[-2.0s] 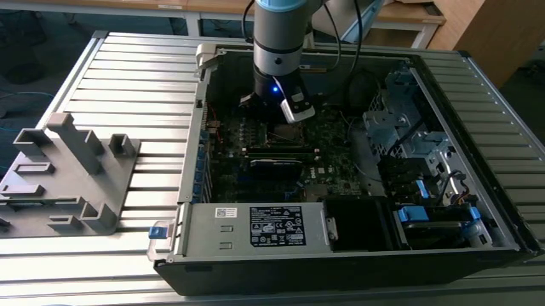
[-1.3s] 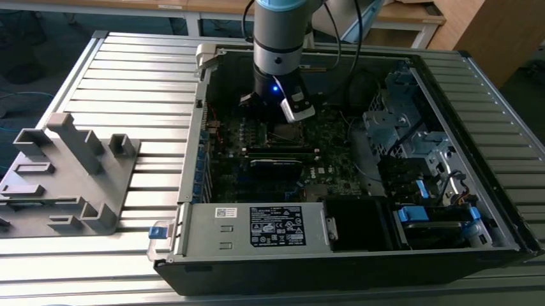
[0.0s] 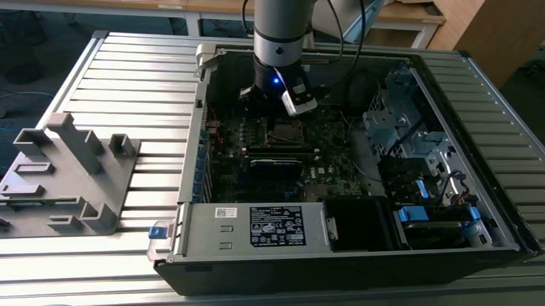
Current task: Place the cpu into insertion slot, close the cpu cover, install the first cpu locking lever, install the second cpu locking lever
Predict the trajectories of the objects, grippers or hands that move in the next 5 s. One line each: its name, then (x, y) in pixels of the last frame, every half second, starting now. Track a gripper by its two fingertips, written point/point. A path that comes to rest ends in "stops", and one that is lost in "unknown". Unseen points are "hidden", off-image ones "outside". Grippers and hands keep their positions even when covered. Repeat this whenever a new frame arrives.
gripper: (274, 128)/(274, 128) (277, 128)/(276, 128) (284, 128)/(283, 128) (288, 128)/(288, 128) stops

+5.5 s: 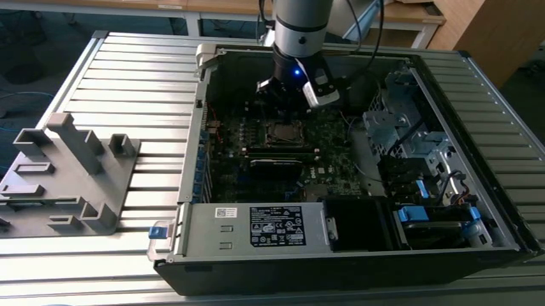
gripper: (289, 122)/(289, 122) (289, 120)/(289, 120) (289, 119)/(289, 119) (288, 119)/(288, 119) (283, 120)/(282, 120) (283, 117)/(282, 117) (282, 117)/(282, 117) (275, 117)/(275, 117) (269, 118)/(269, 118) stops

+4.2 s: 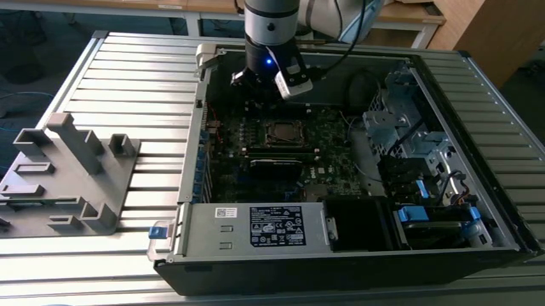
gripper: (269, 118)/(269, 118) (269, 115)/(269, 115) (269, 115)/(269, 115) (263, 115)/(263, 115) (261, 113)/(260, 113) (260, 110)/(259, 110) (258, 110)/(258, 110) (257, 109)/(257, 109) (257, 107)/(257, 107) stops

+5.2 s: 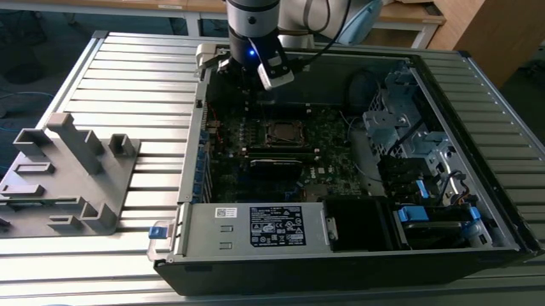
second cpu locking lever: (262, 112) (262, 112) (263, 112) (263, 111) (269, 112) (275, 112) (281, 113) stops
gripper: (257, 104)/(256, 104) (257, 103)/(256, 103) (257, 102)/(256, 102) (258, 102)/(258, 102) (263, 102)/(263, 102) (270, 102)/(270, 102) (273, 101)/(273, 101) stops

